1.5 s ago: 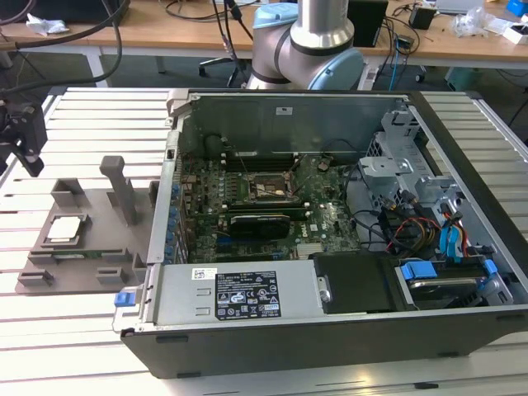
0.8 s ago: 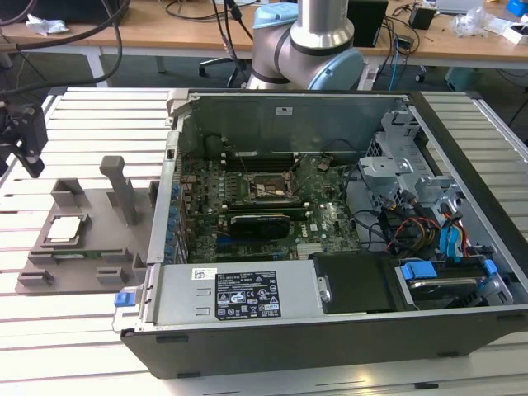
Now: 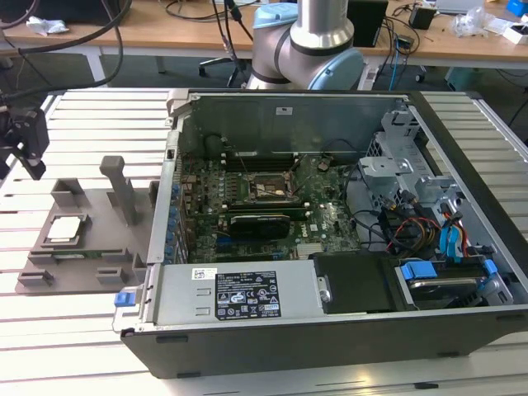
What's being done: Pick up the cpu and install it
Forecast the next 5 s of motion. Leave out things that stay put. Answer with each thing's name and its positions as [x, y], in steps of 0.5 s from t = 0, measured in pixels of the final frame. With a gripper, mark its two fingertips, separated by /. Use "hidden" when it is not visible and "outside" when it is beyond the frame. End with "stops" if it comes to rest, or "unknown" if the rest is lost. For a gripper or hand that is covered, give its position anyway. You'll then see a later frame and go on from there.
gripper: [42, 181]/[8, 180] [44, 183]/[9, 182] [45, 186]/[11, 185] [46, 188]/[11, 189] [47, 188]/[13, 190] [49, 190]/[15, 192] [50, 192]/[16, 193] [51, 194]/[18, 195] [52, 195]/[19, 197] stops

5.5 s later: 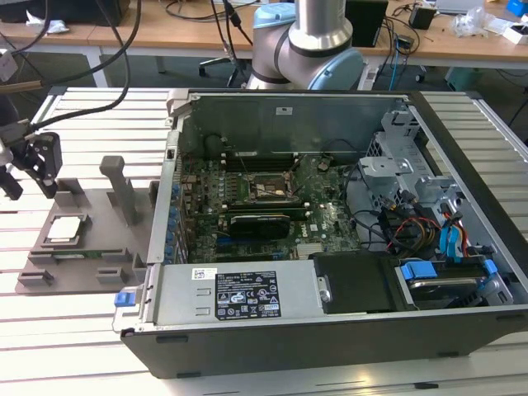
gripper: [55, 199]/[22, 201] [56, 201]/[23, 202] [60, 207]/[28, 209] [61, 208]/[29, 210] [61, 209]/[30, 211] [63, 212]/[32, 214] [65, 214]/[34, 216] [67, 217]/[36, 219] [69, 220]/[38, 222] [71, 223]/[42, 225] [74, 225]/[44, 227]

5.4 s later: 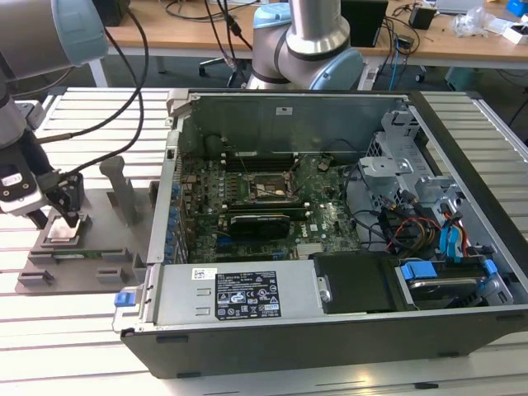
gripper: [75, 227]/[46, 229] [78, 229]/[49, 231] [79, 231]/[50, 233] [79, 231]/[50, 233] [82, 231]/[48, 233] [83, 232]/[50, 235] [84, 234]/[51, 236] stops

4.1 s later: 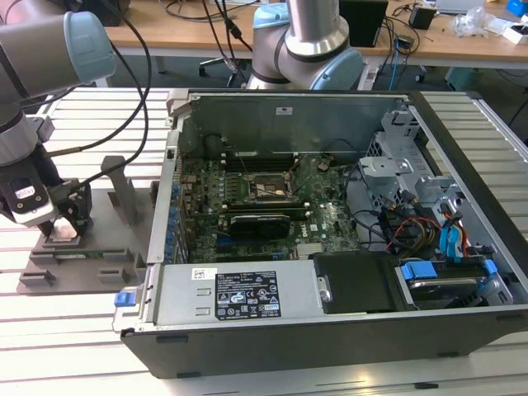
silver square CPU: [64, 229] [63, 228] [63, 227] [61, 226] [59, 223] [56, 220] [53, 216] [51, 213] [48, 210] [46, 207] [43, 203]
gripper: [83, 235]/[54, 237] [83, 235]/[54, 237] [83, 235]/[54, 237] [81, 231]/[52, 233] [79, 229]/[50, 231] [77, 226]/[48, 228] [75, 223]/[45, 225] [73, 220]/[43, 222] [71, 216]/[40, 218] [69, 213]/[38, 215] [66, 207]/[34, 209]

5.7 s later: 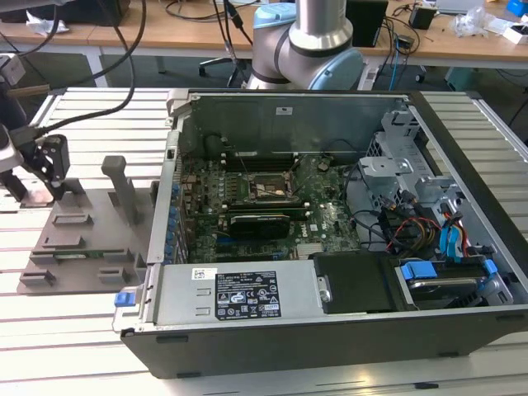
silver square CPU: [38, 196] [35, 191] [31, 186] [27, 181] [23, 174] [19, 168] [15, 161] [9, 154] [5, 147] [1, 140] hidden
gripper: [62, 201]/[29, 203] [59, 197]/[26, 199] [56, 192]/[22, 194] [53, 188]/[19, 190] [50, 182]/[14, 184] [46, 175]/[9, 177] [42, 170]/[5, 172] [37, 162]/outside [34, 157]/outside [30, 151]/outside [26, 145]/outside

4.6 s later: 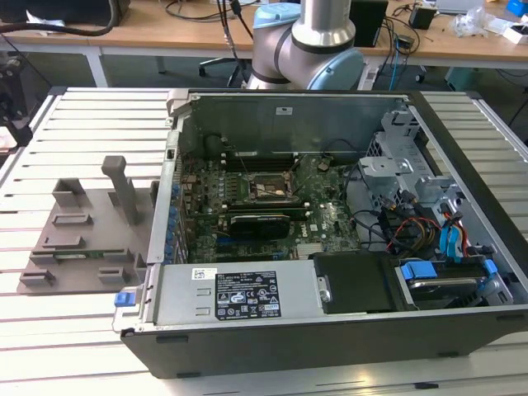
gripper: [29, 150]/outside [26, 144]/outside [21, 137]/outside [18, 132]/outside [14, 126]/outside [11, 121]/outside [8, 116]/outside [5, 112]/outside [2, 107]/outside outside outside

